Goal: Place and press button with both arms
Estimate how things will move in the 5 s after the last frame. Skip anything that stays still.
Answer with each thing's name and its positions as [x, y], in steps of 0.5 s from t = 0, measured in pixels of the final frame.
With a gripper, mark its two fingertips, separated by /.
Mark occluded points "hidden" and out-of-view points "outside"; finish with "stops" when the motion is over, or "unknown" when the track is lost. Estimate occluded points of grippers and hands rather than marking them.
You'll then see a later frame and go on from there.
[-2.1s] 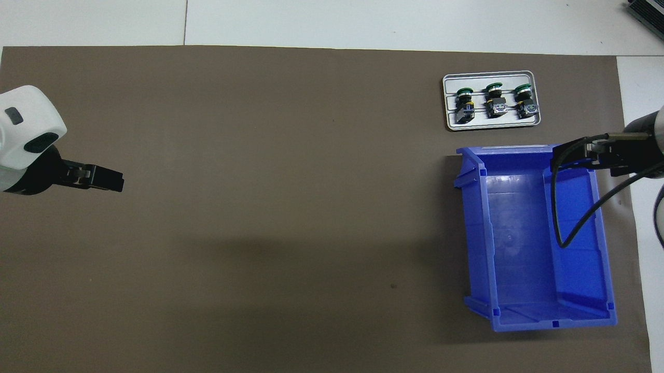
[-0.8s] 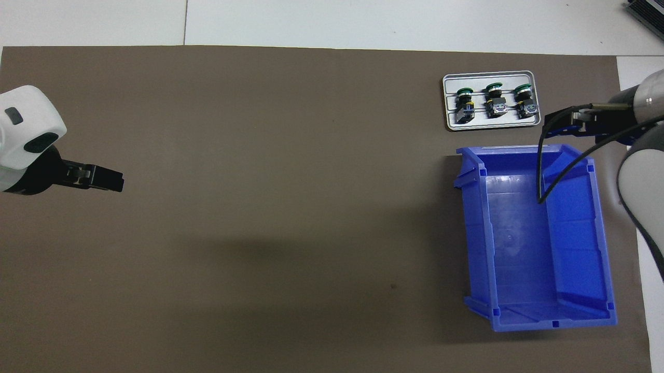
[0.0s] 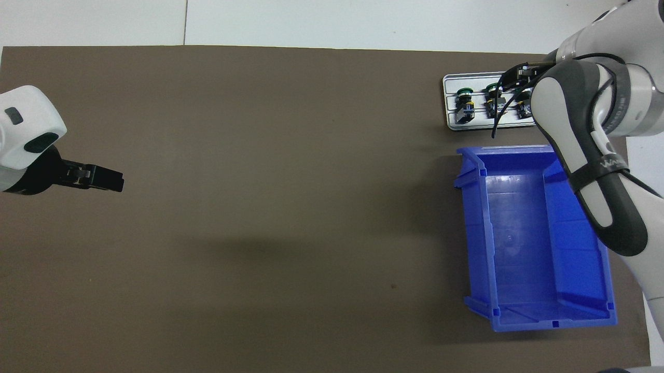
green push button: [495, 99] [495, 99] [495, 99] [495, 99] [495, 99] [500, 88] [505, 75] hidden hidden hidden hidden
robot's right gripper: [541, 87]/[505, 87] [520, 93]/[488, 99] [514, 97]/[486, 103] [513, 96]/[489, 102] [511, 102]/[487, 107] [507, 94]/[493, 97] [498, 87]/[482, 84] [418, 110]/[407, 97] [339, 146]/[332, 129] [303, 174]/[300, 158] [287, 191]/[286, 175]

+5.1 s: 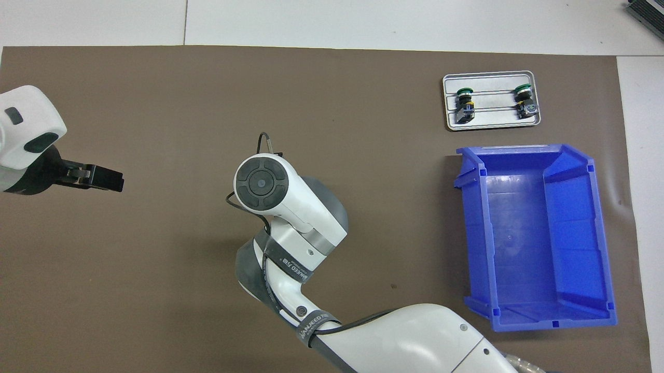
robot's left gripper: [117, 184]/[64, 178] [117, 184]/[64, 178] [118, 184]/[65, 178] [121, 171]/[68, 165] [178, 168]/[130, 149] [253, 181]/[227, 146] [299, 212]/[288, 173] [292, 230]/[289, 195] [294, 233]/[291, 199] [298, 237]/[295, 205] [299, 239]/[296, 211]
robot's right gripper: [285, 195]/[283, 179] [280, 217]/[277, 202] [276, 227]/[271, 194] [300, 204]/[293, 165] [387, 180]/[367, 140] [505, 185]/[464, 155] [597, 169]/[541, 160] [604, 165]/[546, 161] [607, 167]/[548, 164] [603, 170]/[546, 167] [603, 171]/[546, 168]

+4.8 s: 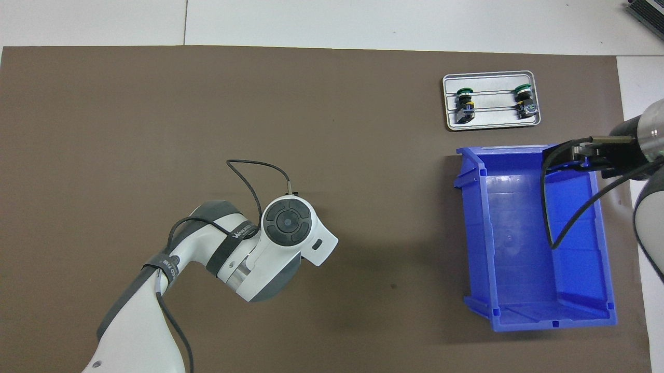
green push button: hidden hidden hidden hidden [281, 214] hidden hidden [227, 164] [228, 176] [235, 188] [256, 195]
robot's left gripper: [299, 239]/[296, 211] [295, 239]/[293, 206] [290, 237]/[291, 204] [288, 239]/[290, 207] [289, 235]/[290, 214] [288, 231]/[287, 215] [268, 192]/[263, 177] [239, 172]/[230, 158] [239, 181]/[229, 169] [244, 190]/[234, 178] [265, 196]/[256, 184]

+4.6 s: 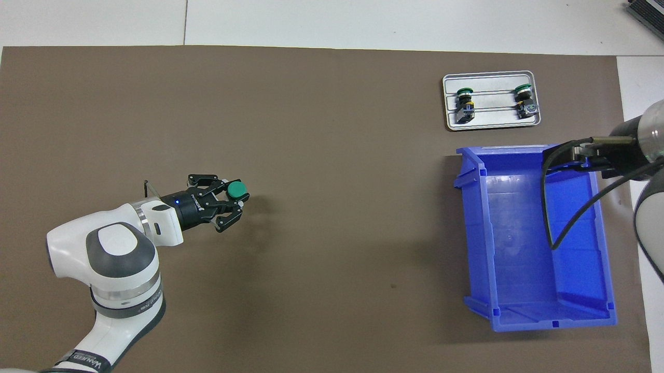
green push button: [237, 191] [262, 197] [288, 203] [300, 198] [298, 185] [300, 175] [304, 182] [302, 187] stops
robot's left gripper: [247, 193]/[238, 180] [276, 198]/[267, 186] [298, 205]/[289, 193] [311, 196]/[302, 184] [309, 186]/[299, 175] [312, 169]/[301, 159] [314, 181]/[304, 171] [312, 187]/[302, 176] stops

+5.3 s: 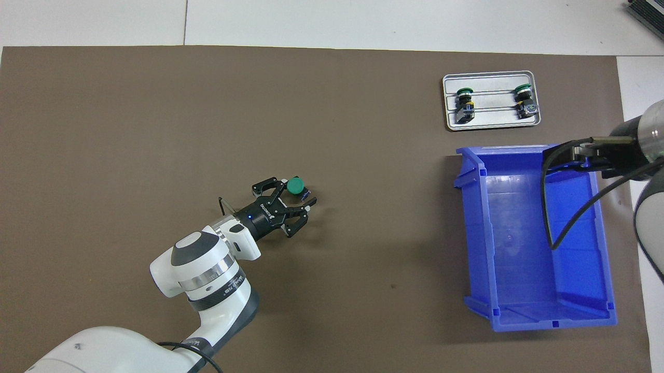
robot's left gripper: [314, 196]/[297, 178] [314, 199]/[294, 177] [318, 203]/[295, 177] [318, 200]/[293, 175] [319, 199]/[292, 174] [315, 172]/[285, 150] [284, 118]/[251, 105] [265, 77]/[236, 77] [248, 51]/[227, 61] [229, 73]/[200, 79] [260, 129]/[217, 126]

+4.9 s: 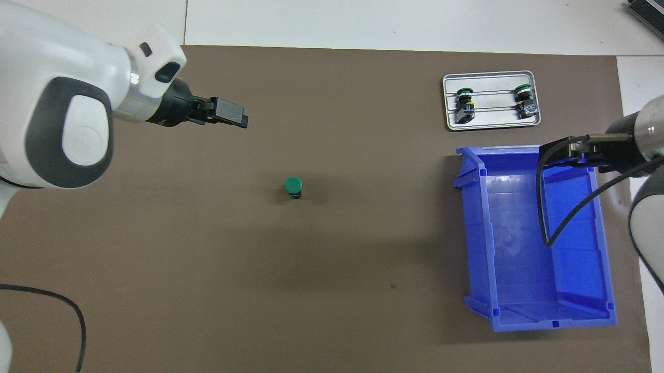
robot's left gripper: [247, 122]/[207, 120] [289, 159]/[258, 154] [286, 174]/[285, 174] [292, 178]/[291, 178] [296, 175]/[296, 175] [293, 177]/[293, 177] [281, 174]/[280, 173] [192, 161]/[192, 161] [112, 164]/[97, 160] [125, 162]/[71, 154] [104, 182]/[50, 176]
robot's right gripper: [599, 166]/[542, 163] [600, 166]/[543, 163] [602, 166]/[545, 163] [603, 166]/[545, 163] [603, 166]/[545, 163] [602, 166]/[545, 163] [598, 166]/[541, 163] [533, 170]/[482, 166] [441, 174]/[397, 167] [372, 182]/[335, 171] [331, 175]/[295, 163]

